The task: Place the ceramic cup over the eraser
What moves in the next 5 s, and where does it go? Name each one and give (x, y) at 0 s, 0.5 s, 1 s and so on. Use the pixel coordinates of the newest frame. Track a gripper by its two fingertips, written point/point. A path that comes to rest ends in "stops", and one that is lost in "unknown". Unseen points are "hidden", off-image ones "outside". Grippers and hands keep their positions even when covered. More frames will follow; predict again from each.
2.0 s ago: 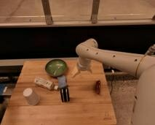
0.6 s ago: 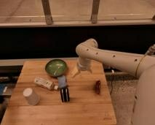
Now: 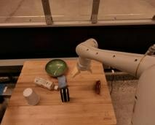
robot's right gripper: (73, 77)/(88, 72) (69, 76)/(84, 70) (52, 74)/(67, 66) (38, 77)/(52, 66) (38, 77)/(52, 66) (28, 82)/(42, 69) (19, 88)/(33, 73) (22, 94)/(34, 79) (22, 98)/(35, 83) (22, 101)/(35, 86) (23, 102)/(36, 88)

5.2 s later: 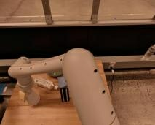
white ceramic cup: (31, 97) (32, 96) (32, 95) (38, 83) (45, 72) (57, 64) (65, 66) (70, 73) (70, 80) (67, 84) (64, 86)
robot's right gripper: (24, 102)/(34, 90) (28, 98)/(30, 95) (28, 95)/(30, 93) (30, 85)/(32, 83) (42, 70)/(44, 68) (55, 62)/(57, 60) (63, 64)/(65, 62) (71, 70)/(73, 68) (69, 76)/(71, 74) (65, 80)/(67, 78) (63, 82)/(65, 80)

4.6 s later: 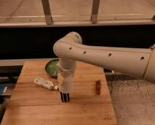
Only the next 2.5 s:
white ceramic cup: (66, 84) (64, 86) (64, 87) stops
robot's right gripper: (64, 81)/(67, 78) (62, 83)/(65, 80) (62, 84)/(65, 81) (61, 85)/(66, 81) (57, 89)/(70, 77) (56, 89)/(70, 76)

